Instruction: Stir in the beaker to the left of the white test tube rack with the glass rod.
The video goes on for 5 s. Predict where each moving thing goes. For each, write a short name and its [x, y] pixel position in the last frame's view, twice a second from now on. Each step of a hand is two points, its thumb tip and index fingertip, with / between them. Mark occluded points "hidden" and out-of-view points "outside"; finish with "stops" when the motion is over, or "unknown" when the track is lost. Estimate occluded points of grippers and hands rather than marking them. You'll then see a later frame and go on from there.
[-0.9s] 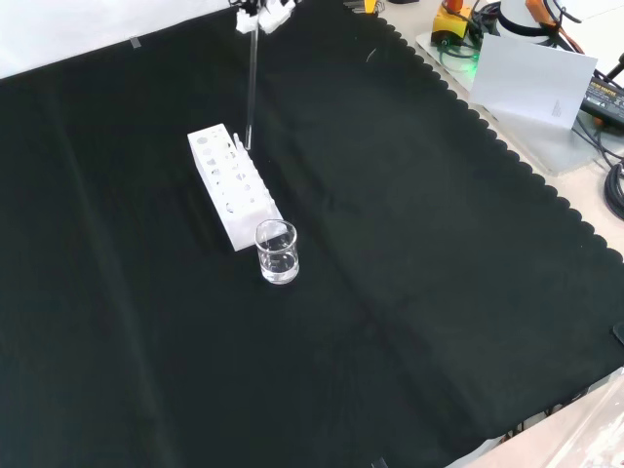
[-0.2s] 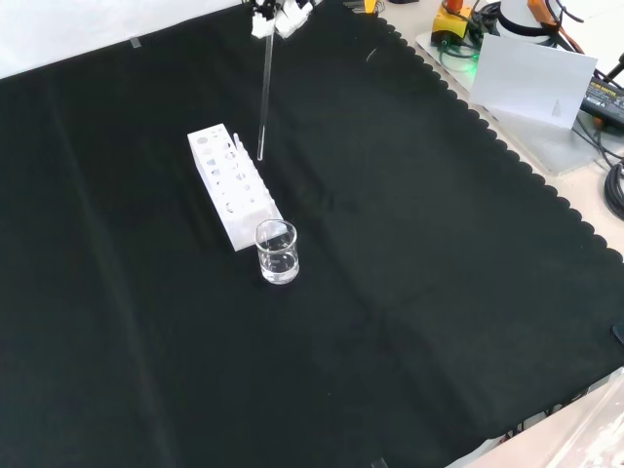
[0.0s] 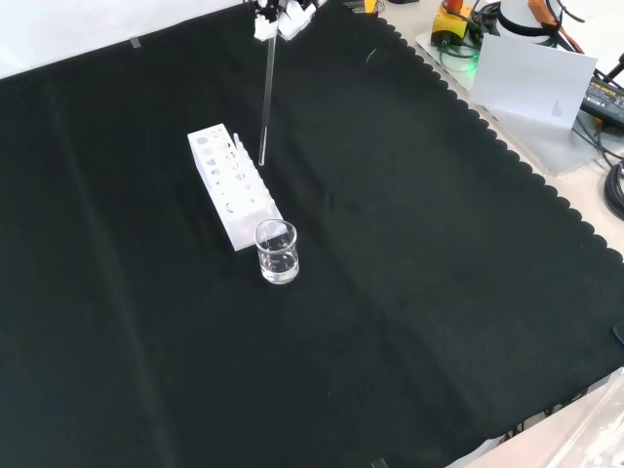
glass stirring rod: [268, 93] [280, 111] [287, 130] [281, 152] [276, 171] [274, 179] [276, 181] [275, 178] [289, 188] [298, 202] [276, 212]
white robot hand: [285, 34]/[266, 35] [296, 50]/[278, 52] [304, 68]/[285, 72] [297, 94]/[279, 98] [291, 116]/[273, 121] [289, 125]/[271, 130] [290, 129]/[273, 134] [288, 128]/[271, 134] [304, 137]/[288, 143] [323, 154]/[306, 161] [292, 162]/[276, 169]

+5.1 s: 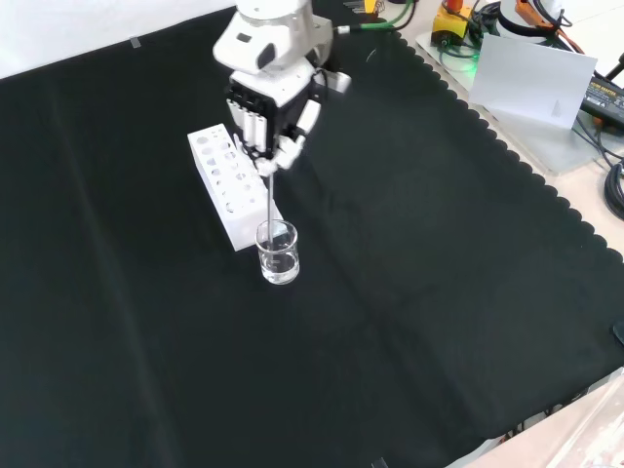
glass stirring rod: [270, 214] [259, 197] [273, 200] [275, 200] [268, 196] [285, 204] [273, 214] [261, 205] [289, 197] [284, 207] [269, 214]
white robot hand: [283, 163]/[267, 170] [263, 145]/[248, 152] [281, 149]/[266, 156] [284, 149]/[268, 156] [276, 146]/[261, 153] [294, 153]/[279, 161] [283, 163]/[267, 171] [270, 154]/[254, 161] [302, 144]/[286, 151] [296, 155]/[281, 163] [280, 162]/[264, 170]

